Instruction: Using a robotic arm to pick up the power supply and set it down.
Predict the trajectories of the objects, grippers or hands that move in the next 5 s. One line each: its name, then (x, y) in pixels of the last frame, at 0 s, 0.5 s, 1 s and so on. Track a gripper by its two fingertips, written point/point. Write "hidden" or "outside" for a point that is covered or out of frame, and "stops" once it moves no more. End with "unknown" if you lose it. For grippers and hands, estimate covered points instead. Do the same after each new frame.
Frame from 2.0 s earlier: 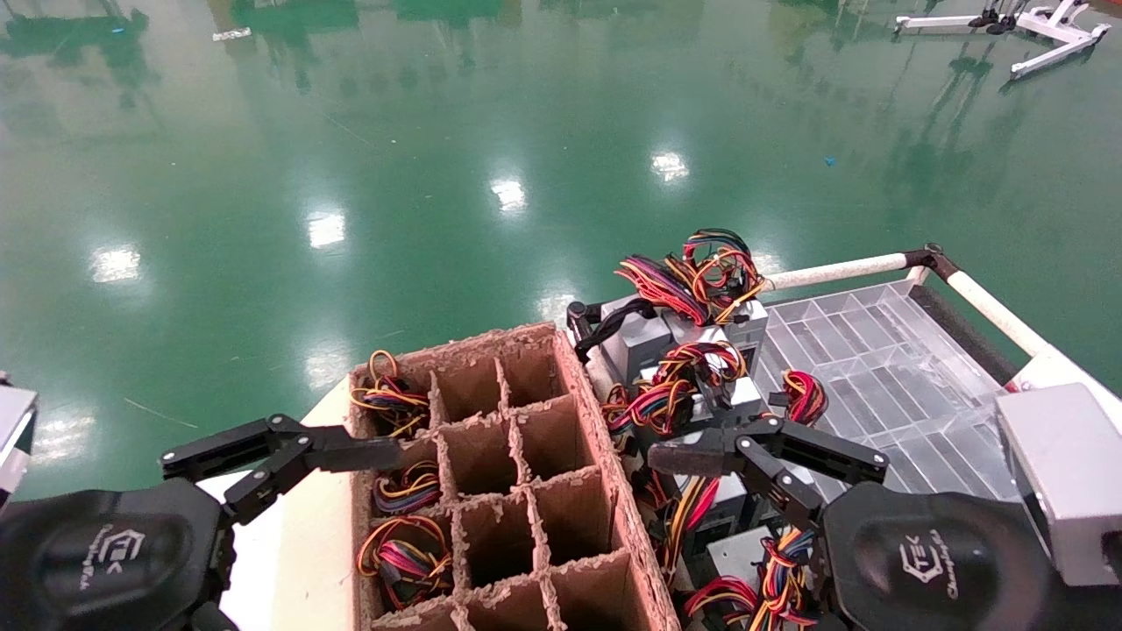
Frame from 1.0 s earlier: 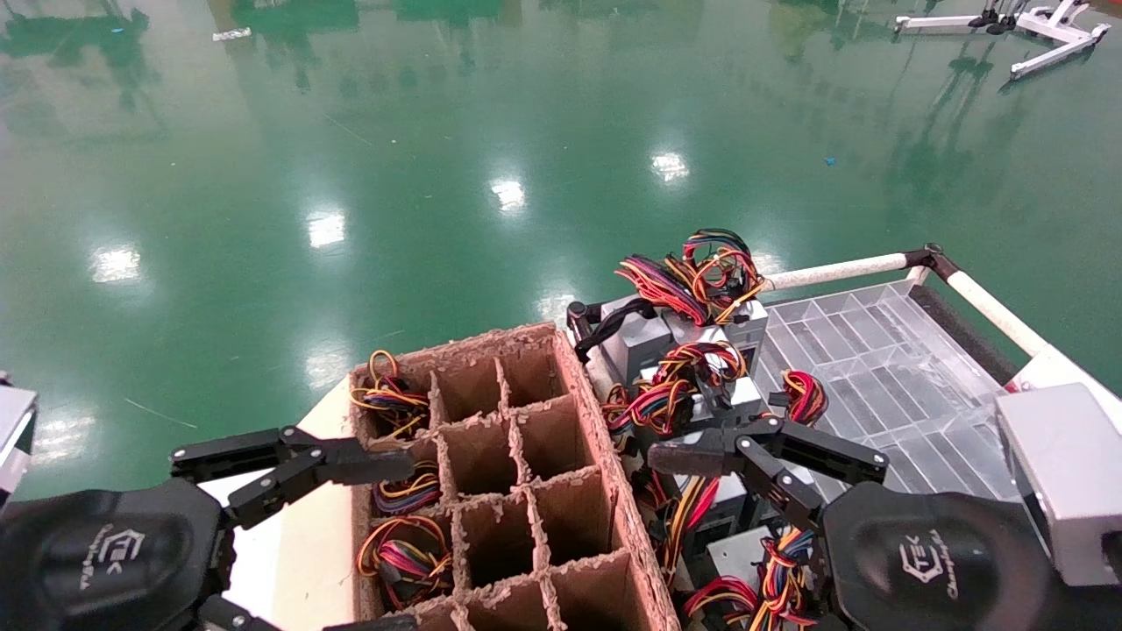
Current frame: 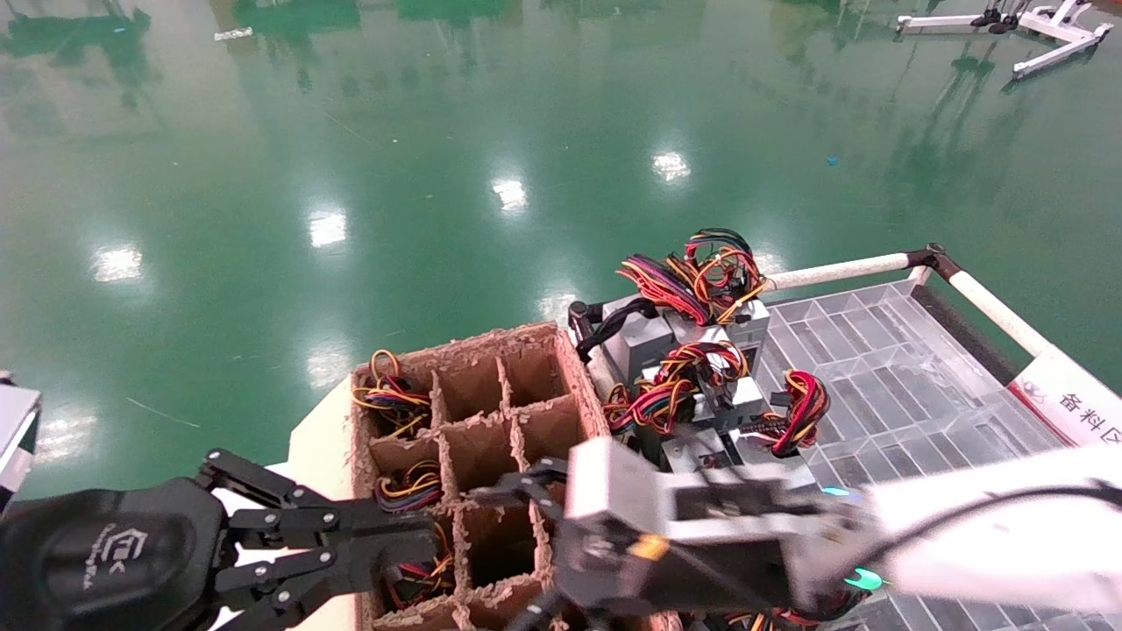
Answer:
gray power supply with colored cables: (412, 573) (412, 573) (412, 573) (412, 573) (411, 570) (407, 542) (401, 457) (540, 265) (715, 196) (805, 230) (827, 258)
robot's left gripper: (431, 546)/(431, 516) (432, 536)/(432, 526) (432, 536)/(432, 525) (430, 557)/(429, 507) (417, 601)/(417, 474) outside/(402, 453) outside/(397, 449) stops
robot's right gripper: outside/(498, 523) (396, 620)/(415, 520) (392, 622)/(407, 533) (397, 611)/(409, 553) (402, 585)/(407, 566) (387, 521)/(389, 514) (405, 357)/(407, 351) (523, 175)/(525, 170) (697, 92)/(700, 86) (800, 115)/(803, 109) (830, 168)/(832, 163)

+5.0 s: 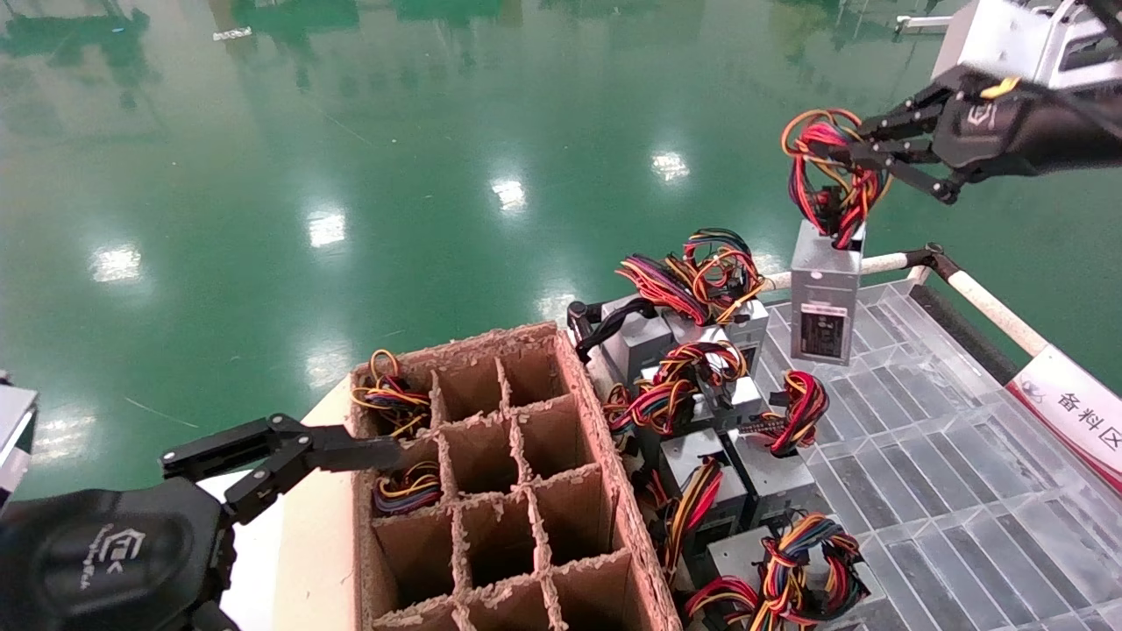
gray power supply with colored cables: (827, 258) (806, 310) (777, 308) (773, 326) (780, 354) (774, 350) (769, 339) (769, 340) (777, 338) (785, 338) (793, 346)
robot's right gripper: (830, 168)/(832, 163) (809, 211)/(810, 206) (772, 223)/(774, 219) (773, 264)/(774, 260) (772, 311)/(773, 307) (770, 290)/(773, 286) (780, 268)/(784, 265) (805, 268)/(809, 266) (823, 242)/(827, 241) (816, 265)/(820, 264) (833, 299)/(837, 298)

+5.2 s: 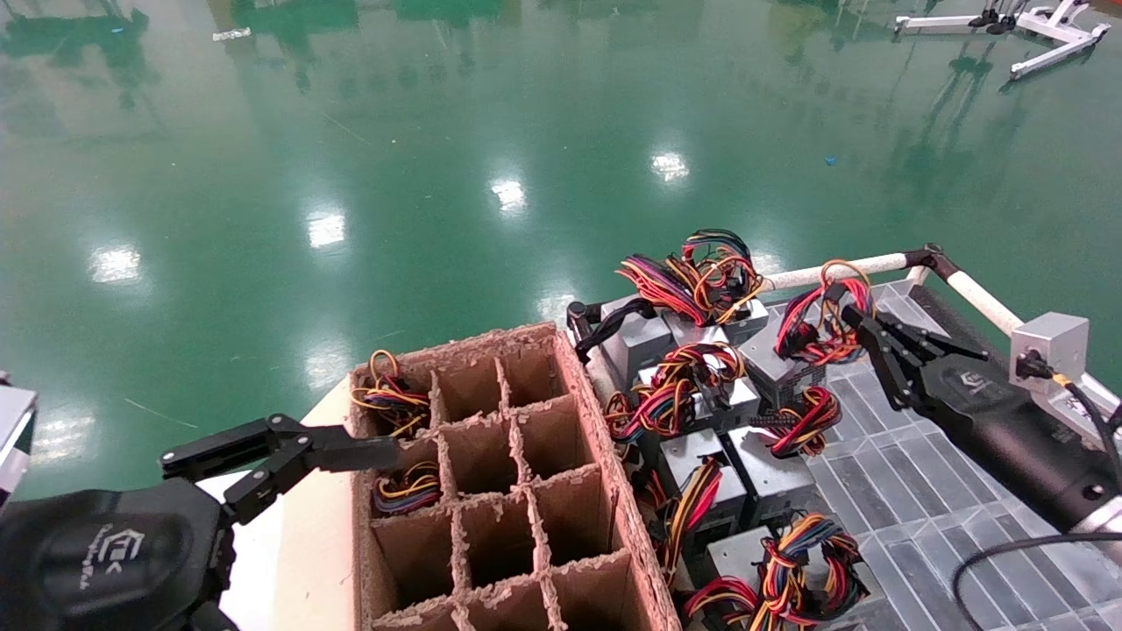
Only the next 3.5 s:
gray power supply with colored cables: (796, 349) (817, 366) (818, 368) (829, 371) (820, 371) (802, 371) (787, 372) (781, 377)
robot's right gripper: (840, 315)/(844, 313) (871, 339)/(874, 337) (875, 338)/(879, 336) (902, 327)/(905, 325) (901, 322)/(904, 319) (832, 309)/(836, 307) (814, 307)/(820, 302) (820, 286)/(841, 269)

